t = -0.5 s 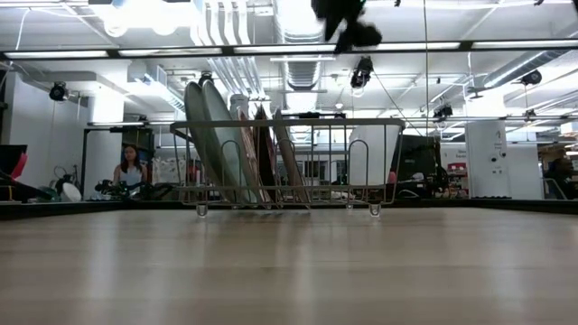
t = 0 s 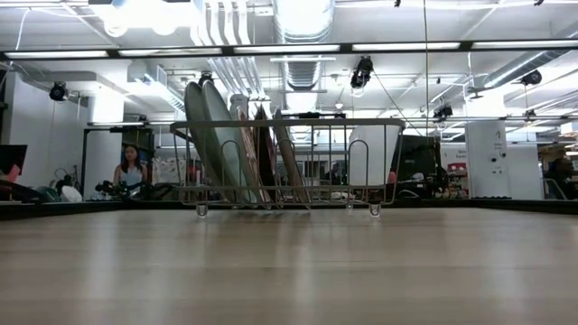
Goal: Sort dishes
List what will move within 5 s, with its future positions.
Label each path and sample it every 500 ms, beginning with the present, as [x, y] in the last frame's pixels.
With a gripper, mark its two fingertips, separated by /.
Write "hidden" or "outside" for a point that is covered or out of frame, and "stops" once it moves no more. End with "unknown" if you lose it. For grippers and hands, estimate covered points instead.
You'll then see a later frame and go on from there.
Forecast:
robot's left gripper: outside outside [155, 18]/[155, 18] [137, 62]/[137, 62] [117, 98]/[117, 98] [124, 129]/[124, 129] [126, 140]/[126, 140] stops
robot's right gripper: outside outside outside outside [493, 33]/[493, 33] stops

